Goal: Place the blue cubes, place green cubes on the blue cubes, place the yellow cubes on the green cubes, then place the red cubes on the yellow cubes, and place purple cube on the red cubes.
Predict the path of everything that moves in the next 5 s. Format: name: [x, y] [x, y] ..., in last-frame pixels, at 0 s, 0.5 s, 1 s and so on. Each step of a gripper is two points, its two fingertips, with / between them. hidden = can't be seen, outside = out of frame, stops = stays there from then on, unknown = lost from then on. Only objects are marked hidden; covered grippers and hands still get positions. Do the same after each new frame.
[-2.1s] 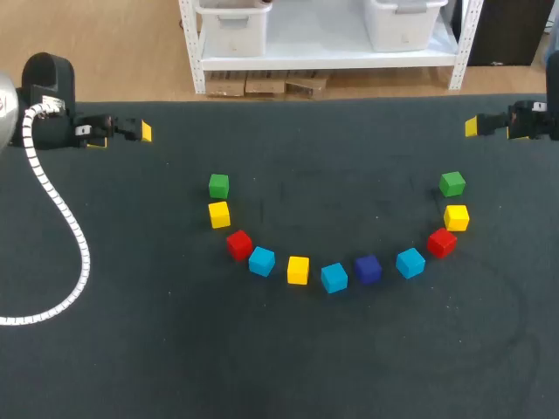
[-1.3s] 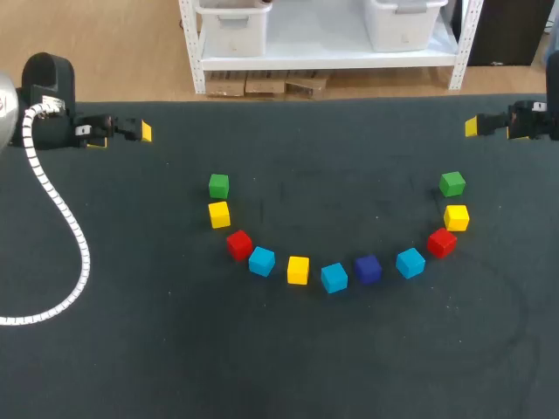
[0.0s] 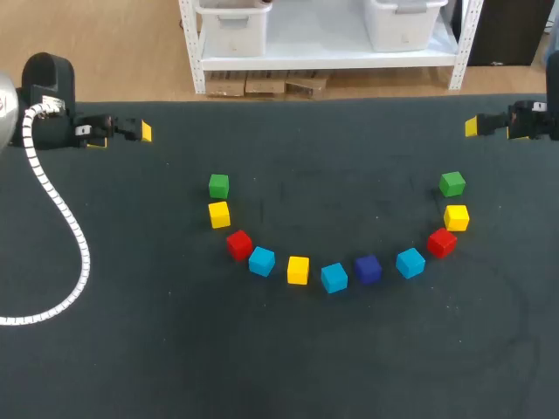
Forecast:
light blue cube: [411, 263] [411, 263] [411, 263] [411, 263] [411, 263] [411, 263] [411, 263] [411, 263] [410, 262] [404, 255] [386, 227]
robot's right gripper: [469, 132]/[509, 134] [469, 132]/[509, 134] [469, 132]/[509, 134] [467, 138]/[506, 137] [437, 181]/[469, 157] [424, 245]/[435, 202] [433, 289]/[417, 239] [432, 295]/[397, 253] [419, 278]/[393, 242] [415, 263]/[406, 248] [400, 232]/[396, 216]

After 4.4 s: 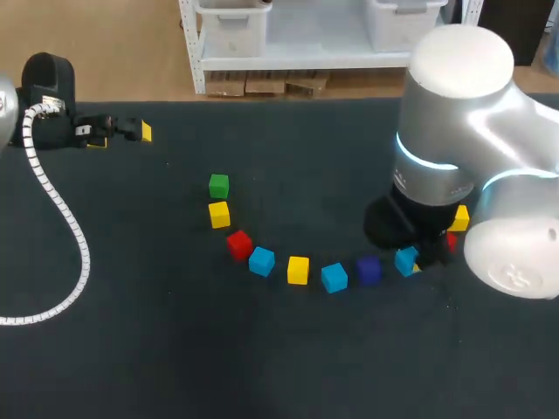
light blue cube: [408, 261] [390, 233] [372, 204] [361, 205] [363, 207] [358, 204] stops
robot's right gripper: [419, 267]/[406, 248] [406, 234]/[401, 219] [379, 211]/[377, 196] [368, 210]/[365, 197] [369, 212]/[367, 199] [365, 209]/[362, 197] [367, 220]/[357, 186] [365, 212]/[360, 188] [363, 214]/[359, 182] [370, 203]/[362, 166] [367, 254]/[352, 212]

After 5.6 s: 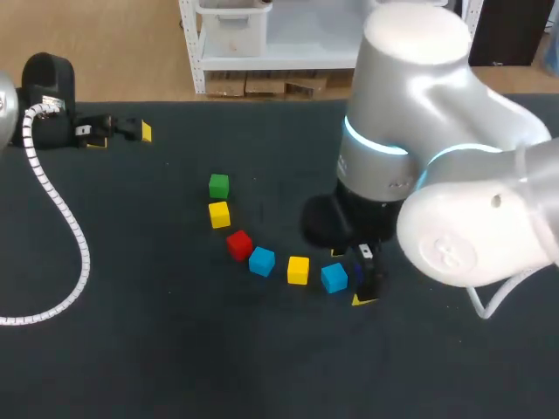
light blue cube: [334, 278] [333, 276] [333, 273] [330, 244] [331, 216] [332, 206] [335, 203] stops
robot's right gripper: [359, 301]/[339, 255] [346, 300]/[327, 257] [338, 284]/[329, 260] [332, 251]/[330, 235] [336, 219]/[334, 205] [334, 213]/[333, 200] [337, 208]/[336, 195] [338, 208]/[336, 196] [337, 211]/[336, 198] [337, 220]/[334, 192] [338, 216]/[334, 182]

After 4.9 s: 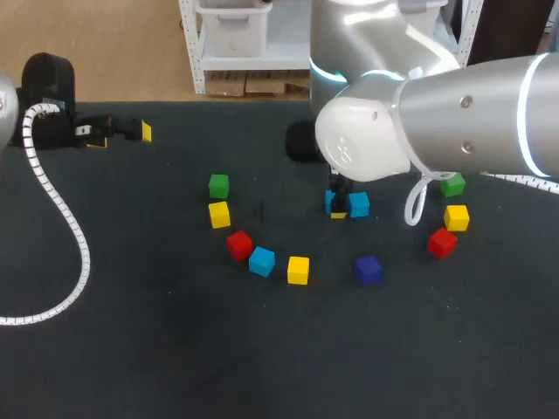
robot's right gripper: [338, 216]/[335, 179] [336, 208]/[334, 195] [336, 208]/[334, 195] [340, 221]/[335, 184] [354, 215]/[350, 179] [355, 214]/[353, 178] [354, 213]/[352, 177] [353, 211]/[351, 175] [364, 185]/[363, 148] [365, 211]/[362, 174] [361, 211]/[359, 183]

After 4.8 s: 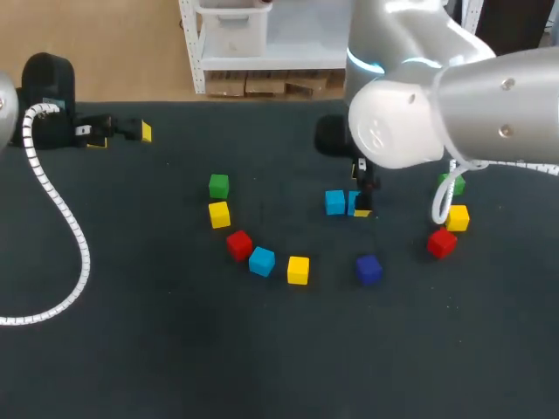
robot's right gripper: [362, 214]/[359, 179] [362, 202]/[360, 189] [364, 205]/[361, 193] [362, 206]/[359, 194] [362, 208]/[359, 196] [363, 207]/[359, 196] [362, 206]/[359, 195] [363, 208]/[359, 193] [364, 206]/[359, 174] [386, 177]/[391, 147] [422, 151]/[438, 124]

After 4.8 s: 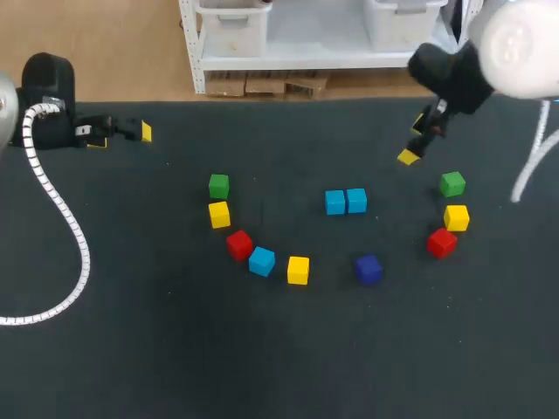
robot's left gripper: [104, 142]/[146, 136] [104, 142]/[146, 136] [104, 142]/[146, 136] [104, 142]/[146, 136] [104, 142]/[146, 136] [141, 170]/[184, 180] [208, 218]/[243, 253] [241, 243]/[251, 289] [262, 248]/[249, 292] [266, 241]/[255, 280] [257, 237]/[247, 280]
robot's right gripper: [406, 160]/[418, 132] [442, 144]/[463, 118] [459, 141]/[488, 117] stops

